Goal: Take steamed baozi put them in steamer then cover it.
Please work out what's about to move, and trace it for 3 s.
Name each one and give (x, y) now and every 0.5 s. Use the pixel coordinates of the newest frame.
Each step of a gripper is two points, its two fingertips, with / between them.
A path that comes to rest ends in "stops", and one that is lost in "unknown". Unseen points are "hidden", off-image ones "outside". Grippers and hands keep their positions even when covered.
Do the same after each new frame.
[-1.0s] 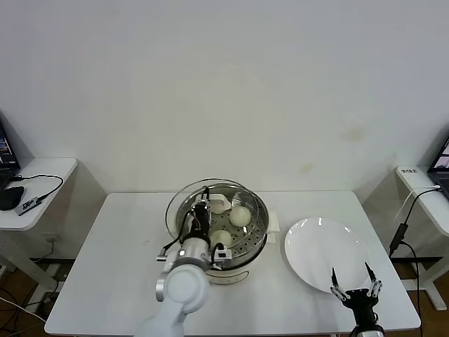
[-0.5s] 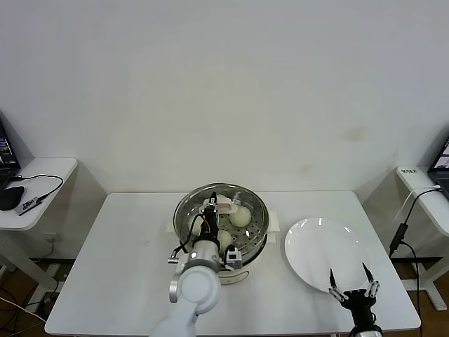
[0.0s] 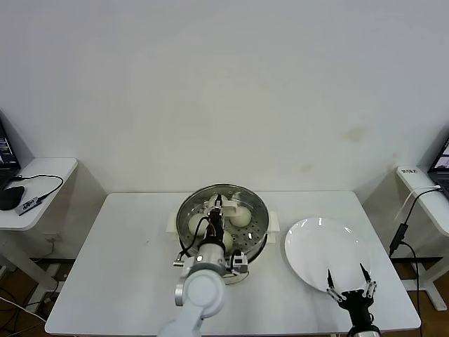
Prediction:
robot's left gripper: (222, 194)/(222, 196) (220, 193)/(220, 195) (220, 193)/(220, 195) (219, 191)/(220, 199) (213, 193)/(219, 213) (171, 214)/(197, 231) (131, 244)/(164, 248)
robot's right gripper: (360, 263)/(330, 268) (359, 264)/(329, 269) (357, 264)/(328, 269) (356, 264)/(326, 269) (358, 265)/(328, 271) (352, 265)/(323, 271) (347, 273)/(318, 280)

